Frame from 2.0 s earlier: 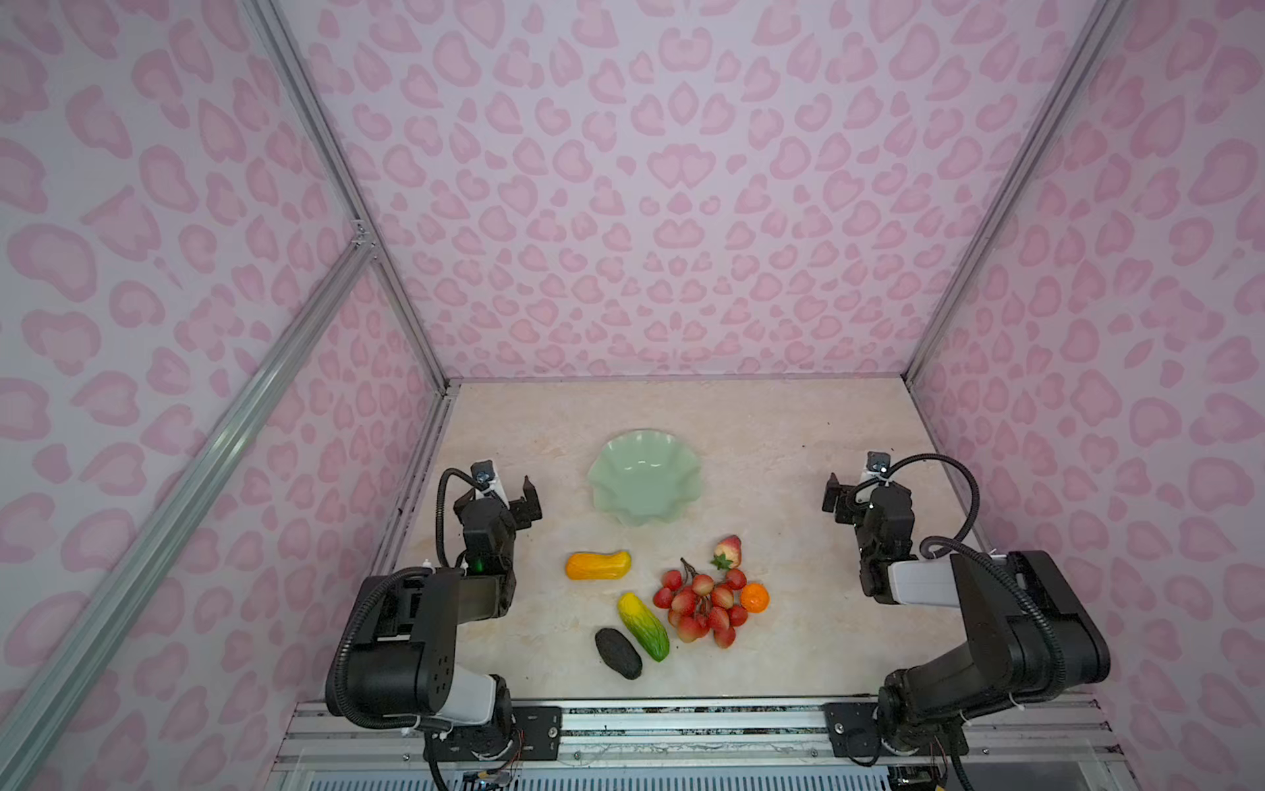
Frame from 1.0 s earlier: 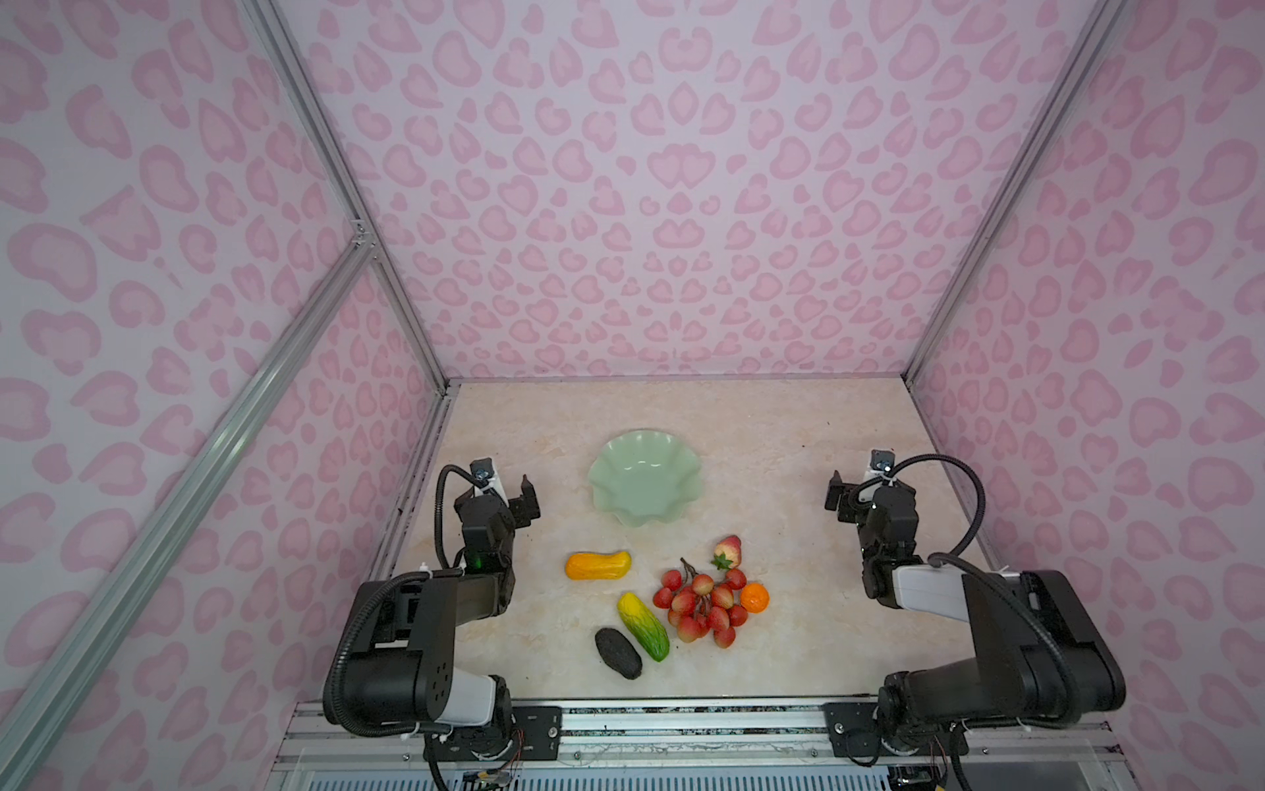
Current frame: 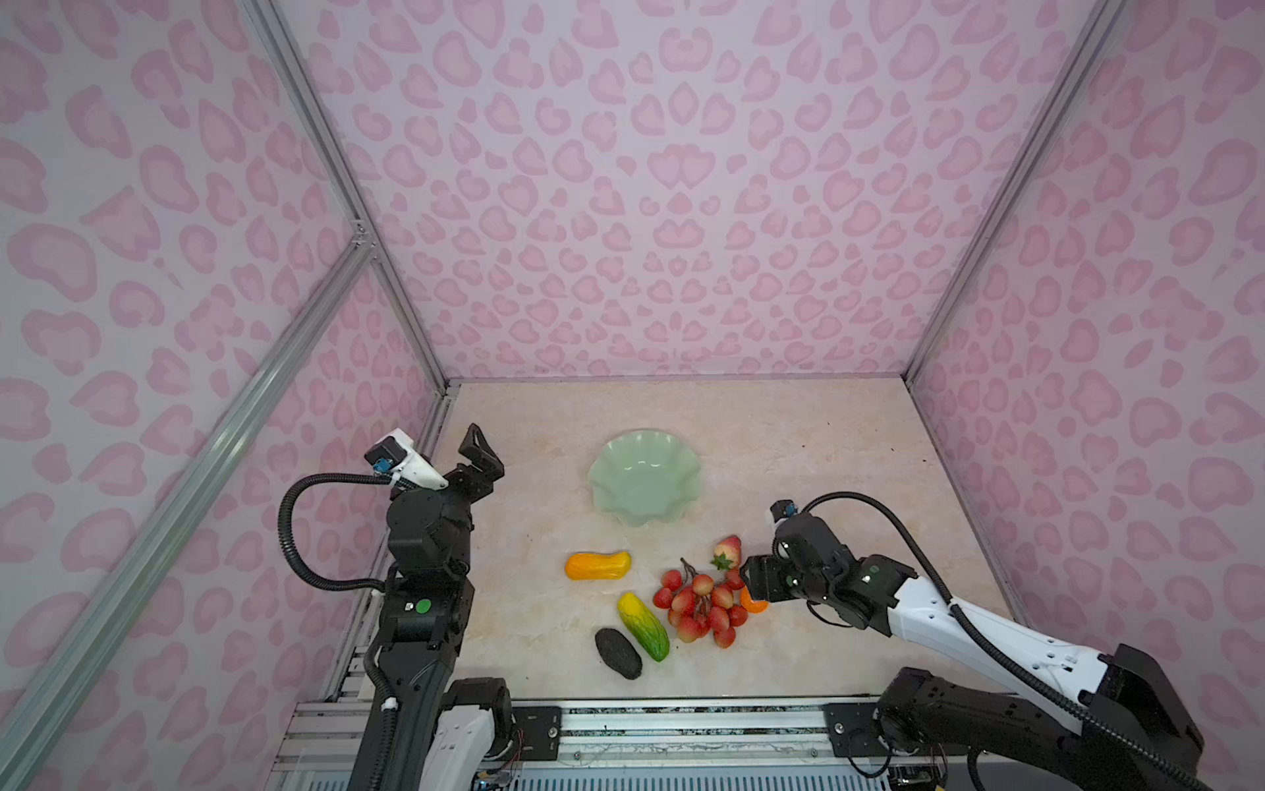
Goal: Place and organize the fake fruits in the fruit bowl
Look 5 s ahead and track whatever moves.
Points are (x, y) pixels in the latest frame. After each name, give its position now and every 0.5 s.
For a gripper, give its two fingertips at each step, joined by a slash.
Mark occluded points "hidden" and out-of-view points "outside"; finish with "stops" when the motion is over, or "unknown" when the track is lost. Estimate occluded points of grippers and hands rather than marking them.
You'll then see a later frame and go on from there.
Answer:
small orange: (753, 595) hidden (767, 548) (704, 467) hidden hidden (656, 473) stops
dark avocado: (619, 653) (619, 653) (619, 653) (619, 653) (619, 653) (619, 653) (619, 653) (619, 653) (619, 650) (622, 601) (629, 497)
robot's left gripper: (426, 455)/(475, 427) (418, 475)/(474, 449) (415, 479)/(471, 453) (416, 482)/(471, 455) (420, 481)/(476, 454) (476, 503)/(515, 483) (559, 614)/(593, 598) (581, 649)/(622, 635) (602, 641)/(626, 634) (605, 585)/(624, 581) (620, 474)/(639, 475)
robot's right gripper: (741, 572)/(779, 568) (743, 598)/(774, 599) (758, 565)/(775, 566) (680, 467)/(697, 463) (647, 472)/(664, 467) (644, 458)/(679, 449) (705, 440)/(753, 437) (742, 448)/(790, 453) (749, 452)/(798, 457) (751, 451)/(800, 457) (756, 460)/(804, 465)

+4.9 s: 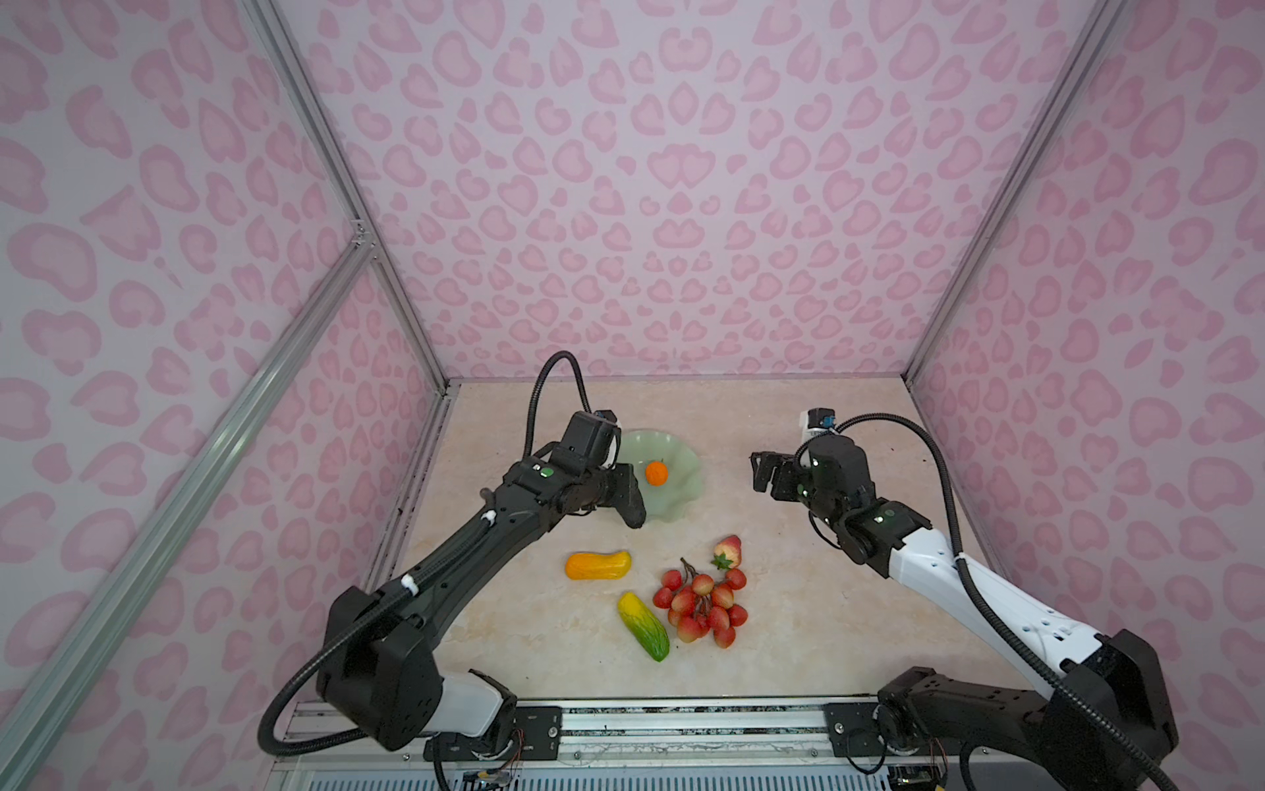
yellow-green cucumber: (642, 625) (642, 625) (642, 625) (642, 625) (642, 625) (642, 627) (639, 518) (626, 479) (629, 493) stops
robot's left gripper: (617, 484)/(636, 485) (626, 475)/(643, 476) (622, 459)/(653, 460) (557, 461)/(599, 457) (473, 505)/(522, 483) (462, 518)/(512, 493) (467, 525)/(516, 501) (508, 538)/(552, 523) (535, 552)/(573, 541) (571, 561)/(609, 564) (586, 553)/(623, 568)
robot's right gripper: (753, 456)/(802, 461) (767, 465)/(816, 471) (765, 465)/(813, 471) (670, 546)/(707, 529) (629, 618)/(655, 595) (626, 626)/(638, 614) (627, 513)/(641, 504) (607, 468)/(620, 463) (608, 484)/(632, 472) (649, 454)/(688, 439) (703, 469)/(744, 462)

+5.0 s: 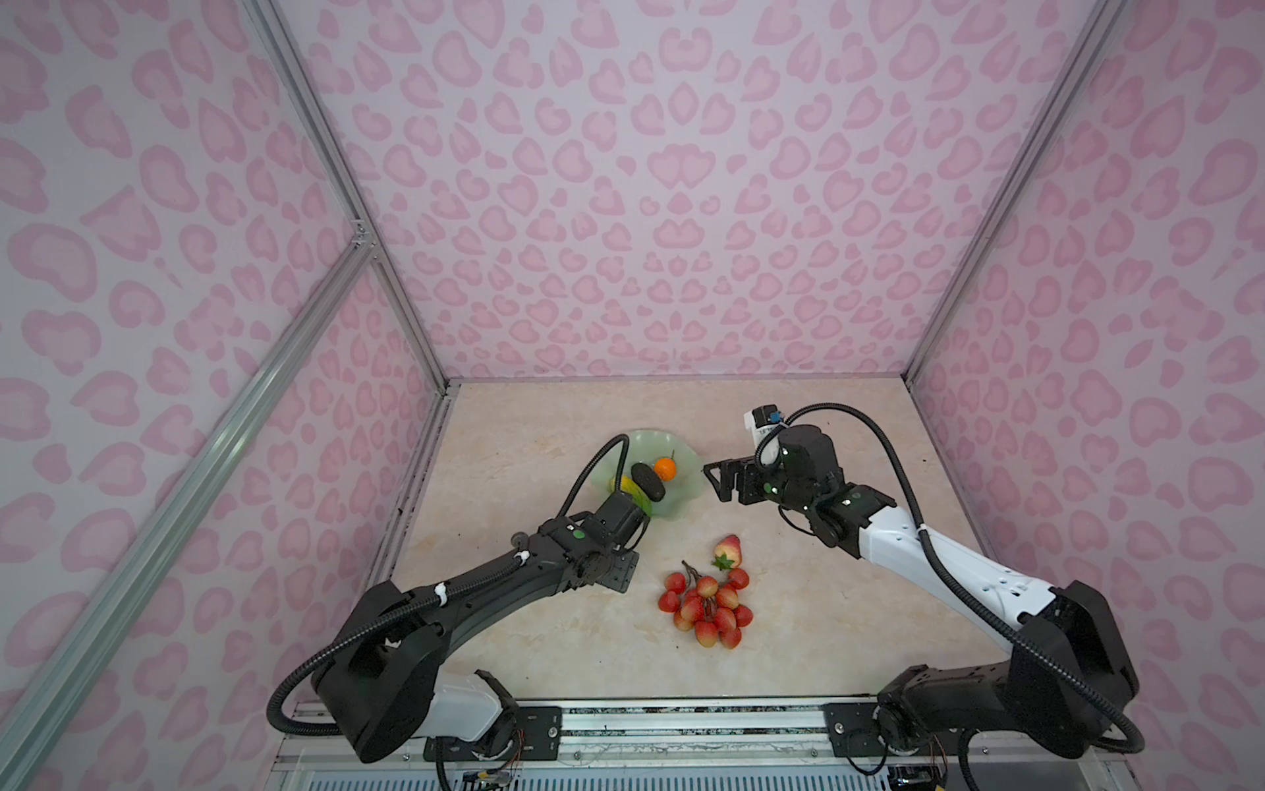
yellow-orange squash: hidden (601, 571) (605, 577) (635, 528) (662, 495) (671, 490) stops
strawberry: (727, 552) (727, 552) (727, 552) (727, 552) (727, 552) (727, 552) (727, 552) (722, 537) (706, 491) (650, 433) (636, 449)
robot's left gripper: (586, 553)/(624, 568) (593, 557)/(621, 572) (604, 567)/(616, 572) (633, 515)/(646, 522) (667, 473)/(679, 481) (659, 475)/(683, 488) (636, 423)/(672, 435) (494, 480)/(550, 464) (479, 510)/(530, 490) (479, 526)/(529, 506) (500, 526)/(549, 514)
robot's right gripper: (704, 469)/(746, 462) (724, 462)/(767, 456) (727, 462)/(770, 457) (731, 460)/(774, 457) (742, 485)/(786, 485) (738, 496)/(779, 500) (707, 530)/(743, 531) (709, 542)/(733, 545) (701, 489)/(716, 490) (635, 425)/(648, 423) (618, 444)/(639, 440)

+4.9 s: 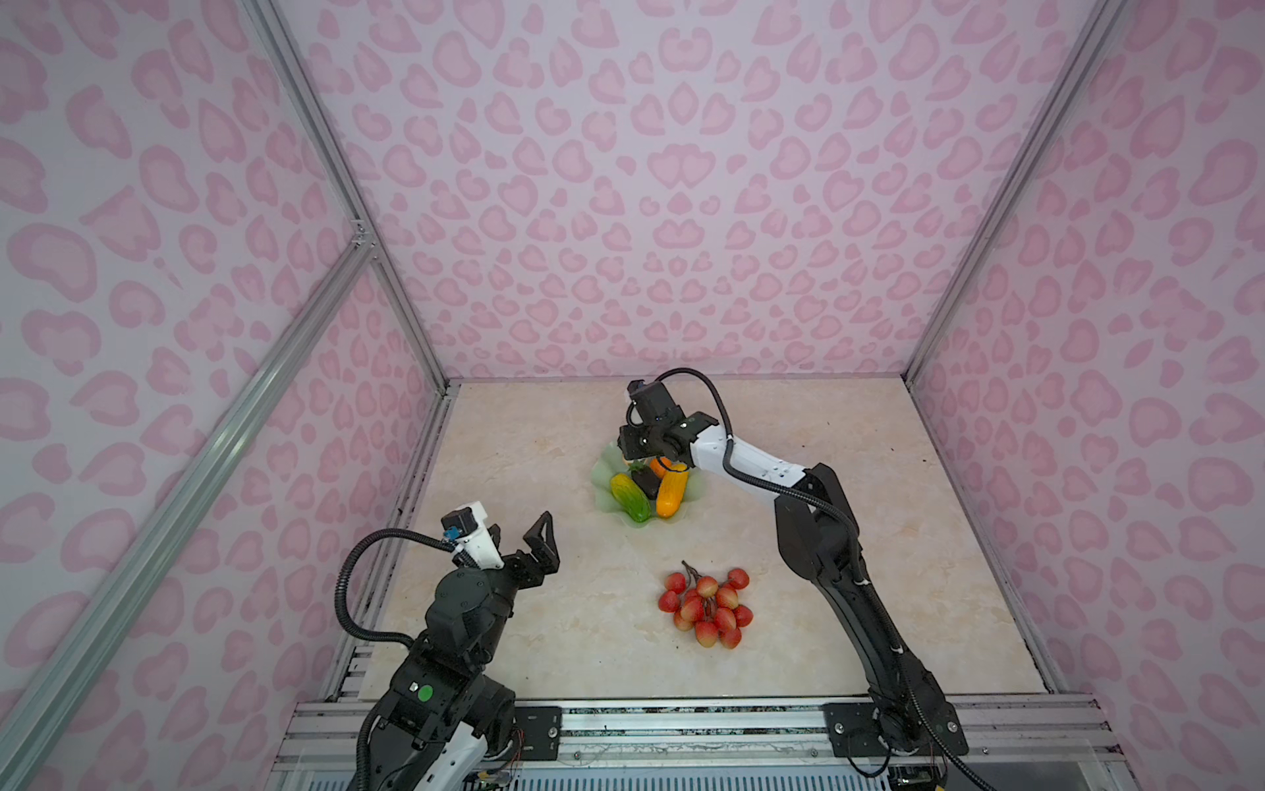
bunch of red grapes: (706, 605) (706, 605) (706, 605) (706, 605) (704, 593) (696, 546) (693, 507) (658, 483) (664, 465) stops
robot's left gripper: (499, 526)/(549, 514) (502, 526)/(551, 515) (510, 523)/(559, 512) (514, 523)/(562, 512) (515, 523)/(563, 512) (514, 523)/(562, 512) (513, 522)/(561, 512) (516, 514)/(565, 506) (526, 509)/(575, 506) stops
robot's right gripper: (618, 442)/(637, 439) (628, 429)/(657, 423) (695, 552)/(723, 543) (693, 588)/(721, 580) (693, 585)/(708, 581) (688, 542)/(705, 536) (683, 472)/(702, 466) (647, 448)/(665, 442) (644, 445)/(660, 442) (631, 449)/(664, 442) (673, 444)/(721, 431)

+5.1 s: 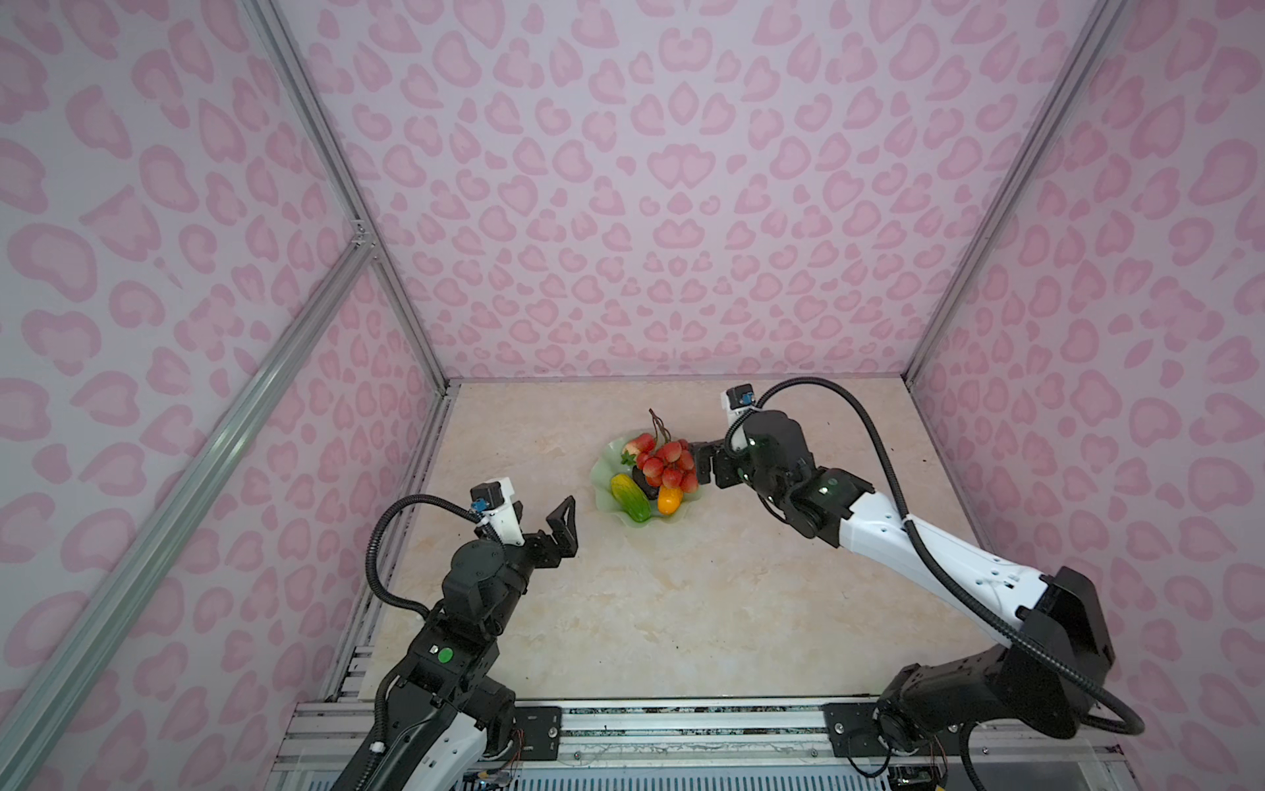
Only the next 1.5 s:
robot's left gripper: (522, 503)/(572, 499) (453, 525)/(506, 504) (474, 494)/(525, 483) (471, 490)/(520, 479)
robot's right gripper: (692, 446)/(741, 433) (840, 488)/(897, 497) (837, 492)/(890, 500) (839, 476)/(891, 484)

